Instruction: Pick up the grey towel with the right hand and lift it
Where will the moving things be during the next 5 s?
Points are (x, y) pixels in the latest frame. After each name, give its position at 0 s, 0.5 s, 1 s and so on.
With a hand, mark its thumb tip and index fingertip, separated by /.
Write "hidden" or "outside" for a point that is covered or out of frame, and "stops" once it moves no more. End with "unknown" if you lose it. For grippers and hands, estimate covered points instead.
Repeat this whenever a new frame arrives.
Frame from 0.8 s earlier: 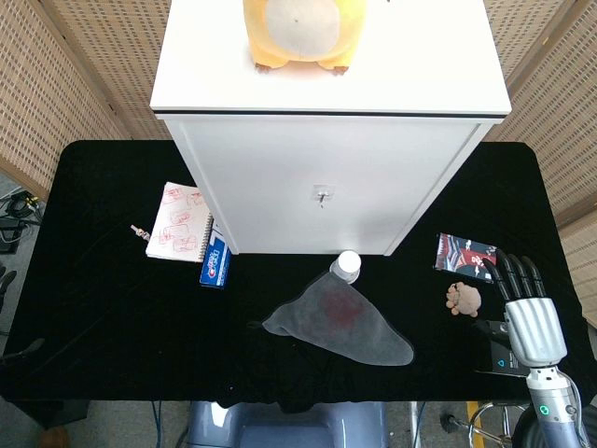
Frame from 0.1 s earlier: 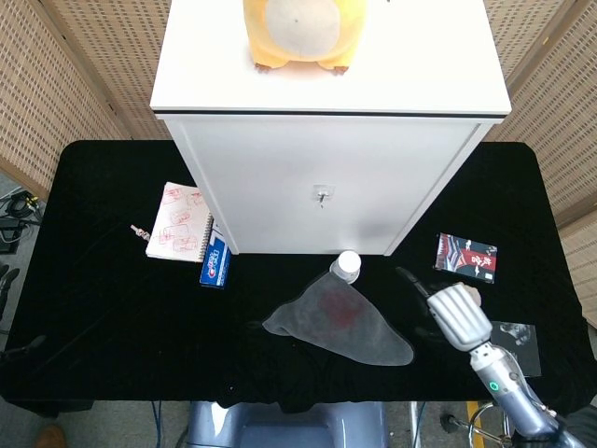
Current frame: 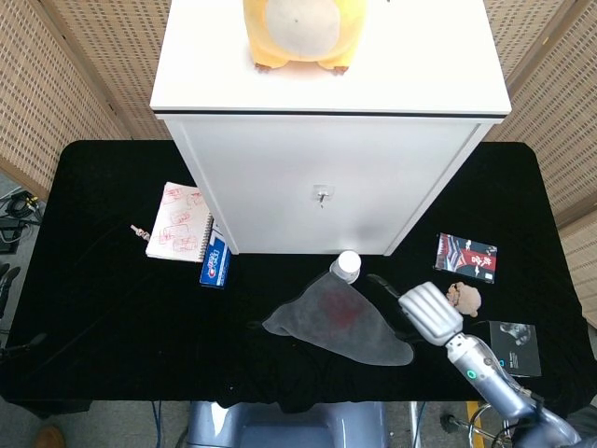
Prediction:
grey towel: (338, 323) (338, 323) (338, 323) (338, 323) (337, 319) (334, 304) (341, 274) (358, 251) (364, 251) stops
right robot hand: (396, 335)/(368, 276) (339, 343)/(304, 293) (318, 343)/(291, 298) (305, 340)/(289, 307) (306, 332)/(300, 310) (318, 314)/(313, 288) (345, 285)/(340, 254) (364, 265)/(362, 231) (368, 261)/(368, 228) (372, 258)/(374, 225) (370, 258)/(373, 224)

